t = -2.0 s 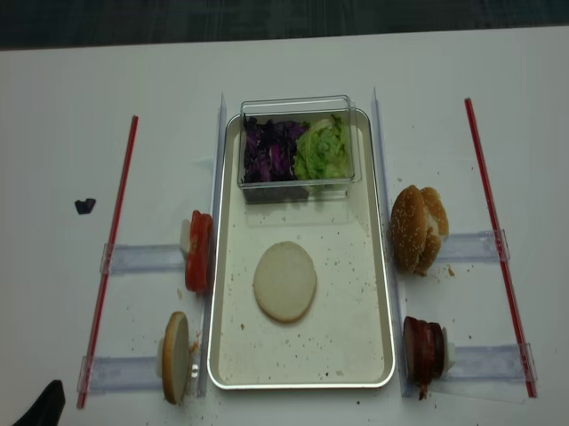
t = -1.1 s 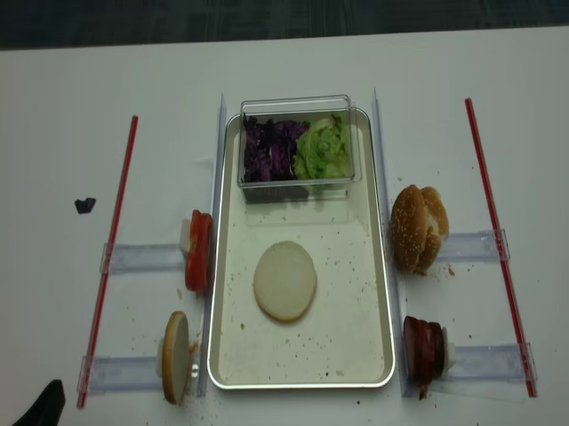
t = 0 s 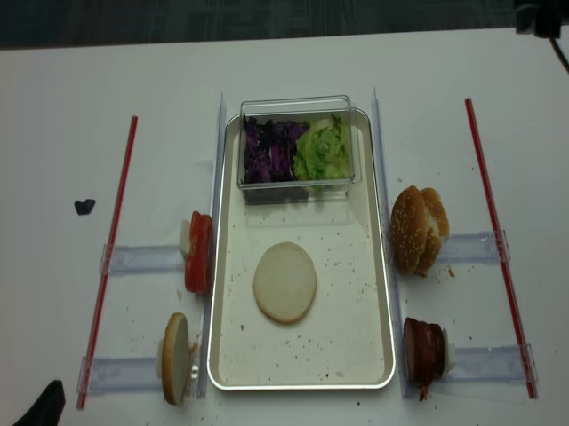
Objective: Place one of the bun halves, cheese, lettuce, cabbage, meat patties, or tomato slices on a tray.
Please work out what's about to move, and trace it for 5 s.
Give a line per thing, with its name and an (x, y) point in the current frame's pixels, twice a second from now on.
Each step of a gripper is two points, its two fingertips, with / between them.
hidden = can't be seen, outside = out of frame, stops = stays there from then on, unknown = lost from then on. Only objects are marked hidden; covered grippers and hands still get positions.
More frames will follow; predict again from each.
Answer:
right gripper: outside (461, 73)/(508, 71) (456, 87)/(499, 86) (453, 97)/(492, 95) (409, 113)/(447, 103) (354, 136)/(389, 119) (330, 147)/(363, 126) (320, 142)/(351, 122) (309, 136)/(340, 117) (306, 149)/(337, 128) (306, 158)/(336, 138)

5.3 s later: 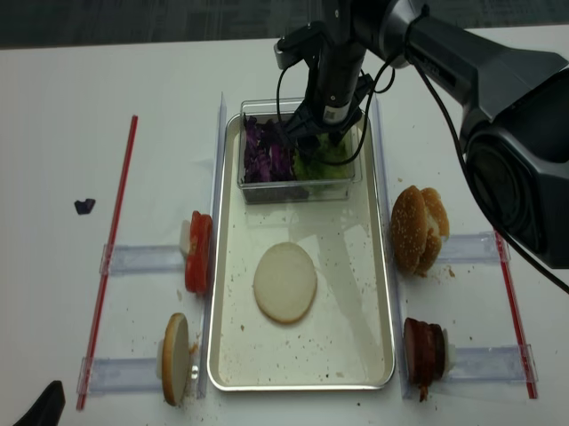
green lettuce leaf: (321, 147) (321, 148) (321, 149) (321, 150) (320, 140) (318, 121) (315, 110) (307, 104) (294, 156) (278, 230) (276, 260)
right gripper: (307, 163)/(335, 145) (311, 163)/(332, 149) (315, 162)/(328, 153) (319, 162)/(325, 157) (318, 144)/(323, 139) (314, 118)/(320, 114) (310, 106)/(316, 103) (300, 100)/(306, 97) (284, 150)/(290, 145) (264, 222)/(270, 217) (262, 253)/(268, 249)

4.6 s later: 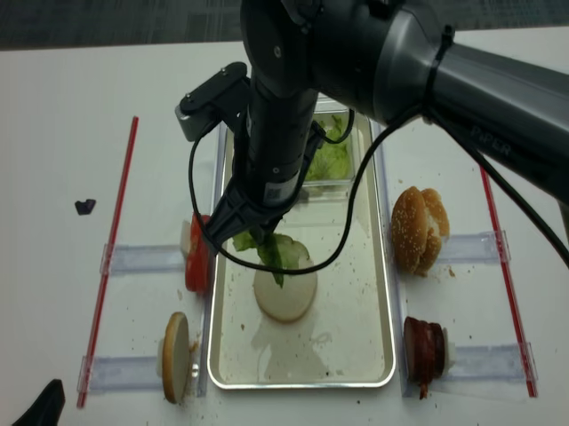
green lettuce leaf: (273, 250) (277, 264) (281, 275) (284, 282) (285, 282) (285, 282) (284, 287) stops
right gripper: (258, 242)/(264, 238) (263, 257)/(270, 253) (269, 270)/(275, 265) (274, 279)/(279, 275) (277, 280)/(283, 276) (277, 281)/(284, 275) (268, 286)/(295, 261) (263, 294)/(307, 243) (248, 267)/(297, 210) (245, 246)/(301, 181) (266, 203)/(325, 144)

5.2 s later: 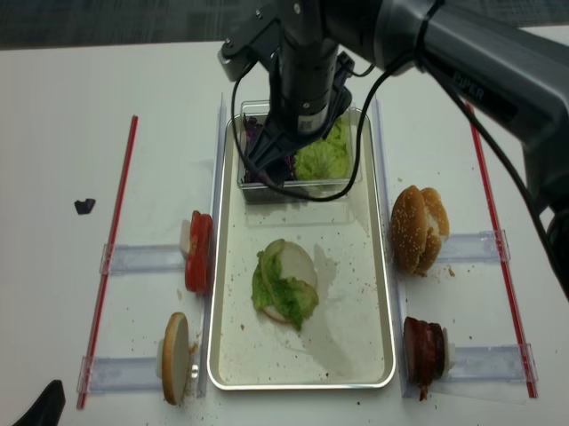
right gripper: (277, 185)/(336, 131) (360, 124)/(414, 88) (437, 85)/(497, 63) (476, 69)/(540, 52) (491, 52)/(560, 36) outside outside outside outside outside outside

